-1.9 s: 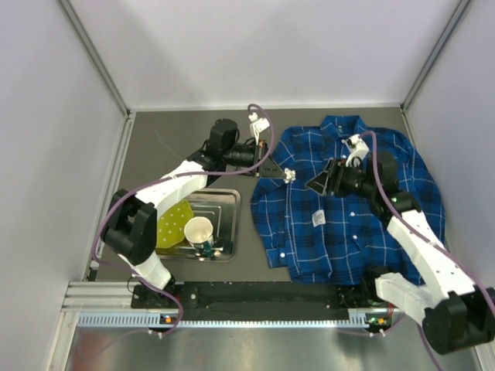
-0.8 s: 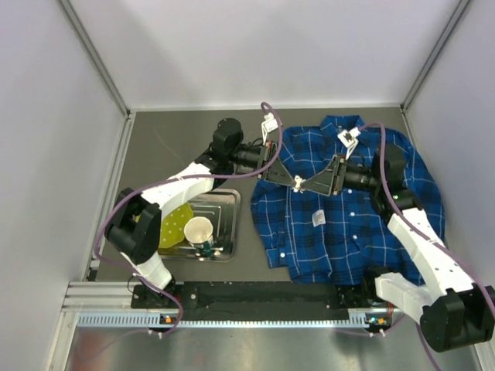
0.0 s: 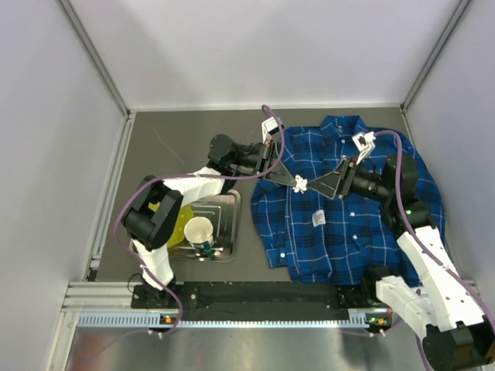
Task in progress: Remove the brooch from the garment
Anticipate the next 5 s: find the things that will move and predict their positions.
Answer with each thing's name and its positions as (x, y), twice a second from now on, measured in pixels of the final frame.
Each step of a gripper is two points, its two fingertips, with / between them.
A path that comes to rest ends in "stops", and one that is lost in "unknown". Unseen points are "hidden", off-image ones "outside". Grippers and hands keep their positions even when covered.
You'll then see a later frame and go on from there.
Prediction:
white flower-shaped brooch: (300, 184) (302, 188) (300, 192) (300, 192) (300, 192) (300, 192) (301, 189) (302, 187) (305, 184) (306, 187) (308, 193)
robot's left gripper: (297, 183)/(297, 183) (298, 186)/(298, 186) (297, 192)/(297, 192) (298, 190)/(298, 190) (298, 191)/(298, 191) (298, 191)/(298, 191) (299, 187)/(299, 187) (302, 185)/(302, 185) (305, 180)/(305, 180) (305, 185)/(305, 185) (304, 192)/(304, 192)
robot's right gripper: (306, 183)/(312, 180) (302, 180)/(308, 177) (298, 185)/(302, 182) (296, 191)/(298, 189) (295, 190)/(298, 188) (296, 189)/(298, 188) (296, 186)/(296, 185) (299, 183)/(299, 183) (302, 176)/(303, 176) (299, 180)/(304, 181) (303, 184)/(307, 183)

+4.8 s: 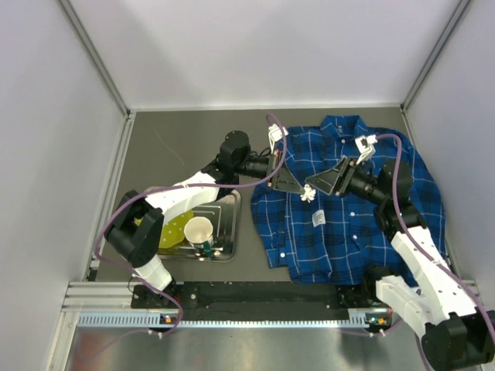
white flower-shaped brooch: (308, 193) (307, 193) (305, 191) (305, 190) (305, 190) (305, 190) (305, 190) (307, 187) (307, 188) (306, 189) (295, 183)
robot's left gripper: (305, 191)/(305, 191) (305, 191)/(305, 191) (303, 189)/(303, 189) (303, 188)/(303, 188) (303, 188)/(303, 188) (303, 189)/(303, 189) (303, 189)/(303, 189) (306, 184)/(306, 184) (306, 185)/(306, 185) (304, 188)/(304, 188) (293, 181)/(293, 181)
robot's right gripper: (304, 180)/(310, 179) (303, 190)/(305, 188) (305, 190)/(306, 188) (304, 191)/(305, 190) (304, 189)/(304, 188) (304, 189)/(304, 188) (304, 189)/(304, 188) (305, 184)/(305, 184) (305, 184)/(306, 184) (307, 184)/(311, 185) (309, 185)/(317, 184)

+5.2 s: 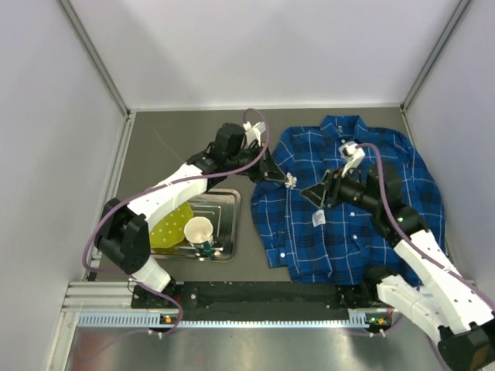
white flower-shaped brooch: (290, 180) (272, 173) (273, 180) (271, 182) (270, 182) (268, 182) (268, 182) (267, 180) (256, 171) (248, 167) (248, 161)
robot's left gripper: (286, 179)/(286, 179) (269, 173)/(269, 173) (269, 179)/(269, 179) (267, 180)/(267, 180) (266, 181)/(266, 181) (265, 182)/(265, 182) (265, 181)/(265, 181) (250, 181)/(253, 170) (226, 169)/(233, 161) (222, 173)/(231, 168) (225, 175)/(233, 171)
robot's right gripper: (299, 191)/(309, 187) (282, 199)/(291, 188) (278, 193)/(282, 186) (273, 190)/(276, 182) (270, 187)/(273, 181) (266, 186)/(268, 181) (268, 182)/(268, 182) (268, 184)/(268, 184) (256, 176)/(256, 176) (247, 172)/(247, 172) (246, 164)/(246, 164)

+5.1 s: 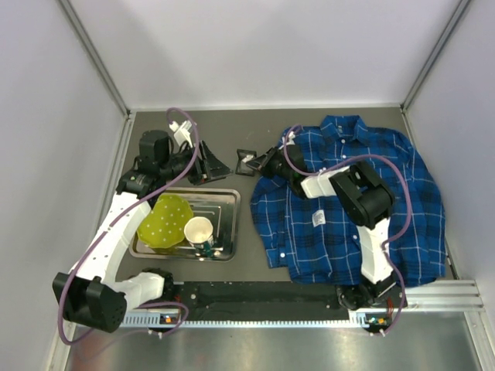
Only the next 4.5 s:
robot's left gripper: (225, 176)/(234, 172) (226, 176)/(234, 172) (226, 176)/(234, 173) (226, 176)/(235, 173) (227, 176)/(235, 173) (227, 177)/(235, 173) (227, 177)/(235, 173) (227, 177)/(235, 174) (226, 176)/(234, 172) (216, 165)/(226, 161)
robot's right gripper: (245, 164)/(245, 164) (243, 166)/(243, 166) (242, 166)/(242, 166) (242, 168)/(242, 168) (241, 167)/(241, 168) (240, 166)/(241, 167) (241, 167)/(244, 171) (244, 169)/(248, 173) (261, 168)/(271, 171) (316, 195)/(339, 194)

